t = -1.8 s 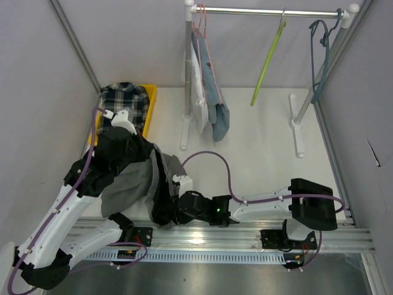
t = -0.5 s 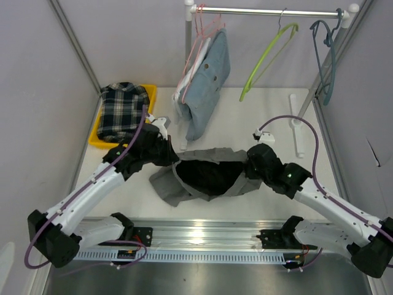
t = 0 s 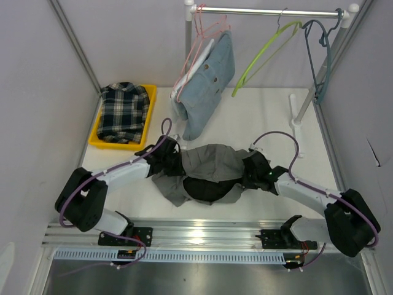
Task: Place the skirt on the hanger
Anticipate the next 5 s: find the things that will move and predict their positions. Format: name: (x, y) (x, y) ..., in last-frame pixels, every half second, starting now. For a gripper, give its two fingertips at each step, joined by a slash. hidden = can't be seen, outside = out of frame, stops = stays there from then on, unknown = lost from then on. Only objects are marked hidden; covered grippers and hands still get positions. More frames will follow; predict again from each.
blue-gray hanger: (320, 57) (322, 57) (322, 57) (322, 57) (321, 57) (320, 55) (320, 52) (314, 77) (260, 154) (242, 190) (235, 193)
robot's left gripper: (184, 174)/(184, 174) (188, 167)/(189, 167) (189, 167)/(189, 167) (188, 168)/(189, 168) (188, 168)/(189, 168) (188, 168)/(189, 168) (189, 168)/(189, 168) (189, 167)/(189, 167) (188, 168)/(188, 168) (186, 168)/(186, 168) (184, 169)/(184, 169)
robot's right gripper: (244, 183)/(244, 183) (233, 166)/(246, 167) (255, 101)/(270, 104) (332, 46)/(347, 54) (324, 46)/(335, 51) (319, 49)/(321, 49) (322, 44)/(324, 44) (320, 66)/(321, 67) (264, 149)/(266, 149) (244, 186)/(245, 186) (230, 193)/(231, 192)

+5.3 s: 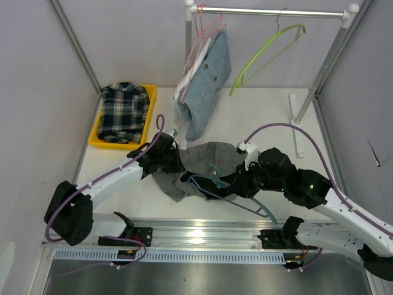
gray skirt: (210, 171) (210, 172) (210, 172) (209, 172) (209, 171) (209, 171) (209, 170) (209, 170) (209, 170) (206, 172) (199, 181)
blue-gray hanger: (232, 194) (229, 192) (224, 189) (219, 184) (216, 180) (217, 179) (216, 178) (215, 178) (214, 178) (214, 176) (212, 171)
robot's left gripper: (184, 169)/(184, 169) (183, 170)/(183, 170) (182, 169)/(182, 169) (183, 168)/(183, 168) (184, 165)/(191, 166) (185, 163)/(194, 169) (182, 161)/(191, 170) (184, 155)/(194, 168) (191, 153)/(198, 165) (196, 159)/(201, 171) (196, 167)/(196, 167)
robot's right gripper: (228, 189)/(230, 188) (227, 186)/(228, 185) (218, 186)/(219, 185) (215, 186)/(217, 185) (216, 180)/(217, 179) (217, 179)/(218, 179) (217, 176)/(218, 176) (216, 176)/(216, 176) (217, 175)/(218, 175) (217, 174)/(217, 173) (220, 159)/(226, 158)

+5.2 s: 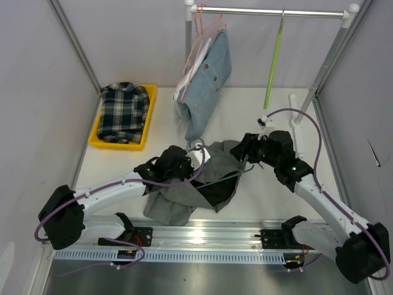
blue-gray hanger: (212, 169) (208, 168) (205, 162) (201, 157) (201, 157) (201, 158) (207, 161) (213, 162) (216, 163) stops
robot's left gripper: (193, 166)/(193, 166) (187, 163)/(187, 163) (182, 156)/(182, 156) (180, 154)/(180, 154) (179, 154)/(179, 154) (179, 156)/(179, 156) (183, 157)/(183, 157) (190, 161)/(190, 161) (193, 157)/(201, 168) (195, 150)/(205, 156) (206, 155)/(214, 159)
robot's right gripper: (231, 151)/(242, 150) (248, 163)/(257, 165) (252, 167)/(260, 169) (240, 172)/(247, 173) (227, 182)/(232, 181) (228, 175)/(231, 174) (244, 160)/(244, 160) (253, 157)/(253, 157) (252, 162)/(252, 162) (252, 166)/(252, 166) (251, 167)/(251, 167)

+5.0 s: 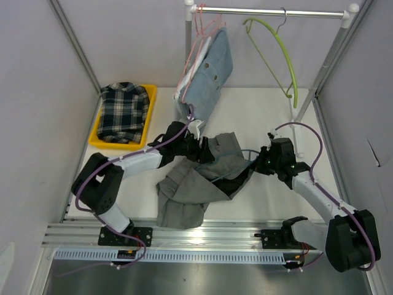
gray skirt: (200, 181) (200, 181) (200, 181) (199, 179) (197, 177) (195, 175) (194, 174) (193, 172) stops
blue-gray hanger: (216, 164) (216, 164) (216, 164) (215, 164) (213, 164) (211, 164) (210, 163) (208, 163) (207, 162) stops
robot's left gripper: (205, 155)/(214, 159) (208, 157)/(215, 159) (213, 158)/(219, 158) (217, 155)/(218, 155) (209, 150)/(210, 150) (205, 157)/(205, 158) (200, 160)/(200, 161) (195, 162)/(196, 163) (194, 159)/(195, 160) (197, 159)/(197, 160) (197, 160)/(198, 161)
robot's right gripper: (251, 167)/(251, 167) (251, 167)/(251, 167) (250, 168)/(250, 168) (250, 168)/(250, 168) (250, 166)/(250, 166) (250, 162)/(250, 162) (250, 162)/(250, 162) (250, 162)/(250, 162) (250, 163)/(250, 163) (250, 160)/(250, 160) (251, 158)/(251, 158)

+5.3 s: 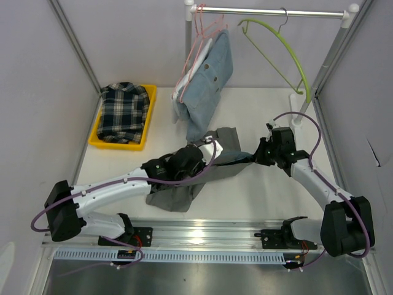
gray skirt: (194, 170) (194, 170) (196, 170) (194, 171) (193, 171) (194, 171) (199, 173) (210, 180) (217, 191) (217, 195) (210, 191)
blue-gray hanger: (209, 159) (206, 154) (209, 152) (212, 154) (210, 154) (209, 154) (213, 155) (223, 159) (222, 167) (222, 162) (212, 161)
robot's left gripper: (198, 159)/(199, 160) (200, 164)/(200, 164) (195, 158)/(196, 161) (193, 140)/(203, 146) (197, 144)/(206, 146) (192, 147)/(201, 147) (204, 144)/(210, 142) (218, 154)/(222, 153) (214, 173)/(214, 173) (210, 163)/(211, 163) (205, 168)/(206, 168)
robot's right gripper: (251, 159)/(251, 159) (249, 151)/(249, 151) (252, 152)/(252, 152) (250, 160)/(250, 160) (250, 160)/(250, 160) (250, 161)/(250, 161) (250, 160)/(250, 160) (250, 162)/(250, 162) (247, 168)/(247, 168) (250, 167)/(250, 167) (255, 155)/(255, 155)

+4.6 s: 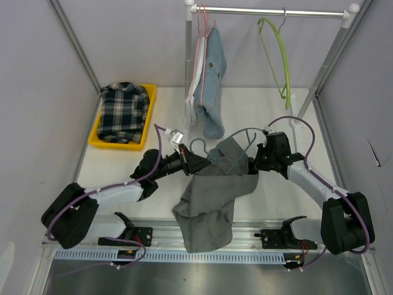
gray skirt: (216, 195) (208, 189) (206, 187) (205, 185) (204, 183) (203, 181) (202, 181) (201, 181) (199, 184) (198, 188) (196, 191)
blue-gray hanger: (222, 159) (208, 162) (213, 163) (217, 168) (218, 167) (218, 166) (218, 166) (217, 165) stops
robot's left gripper: (210, 161)/(210, 161) (201, 169)/(201, 170) (203, 174)/(204, 175) (209, 178)/(209, 178) (208, 177)/(209, 178) (207, 176)/(208, 177) (210, 177)/(210, 177) (209, 178)/(209, 178) (211, 166)/(212, 166) (207, 156)/(207, 156) (210, 161)/(210, 162)
robot's right gripper: (252, 165)/(252, 165) (255, 155)/(255, 155) (255, 152)/(255, 152) (257, 152)/(257, 152) (257, 153)/(257, 153) (258, 154)/(258, 154) (260, 154)/(260, 154) (258, 150)/(258, 150) (246, 142)/(246, 142) (247, 143)/(247, 143) (239, 156)/(239, 156)

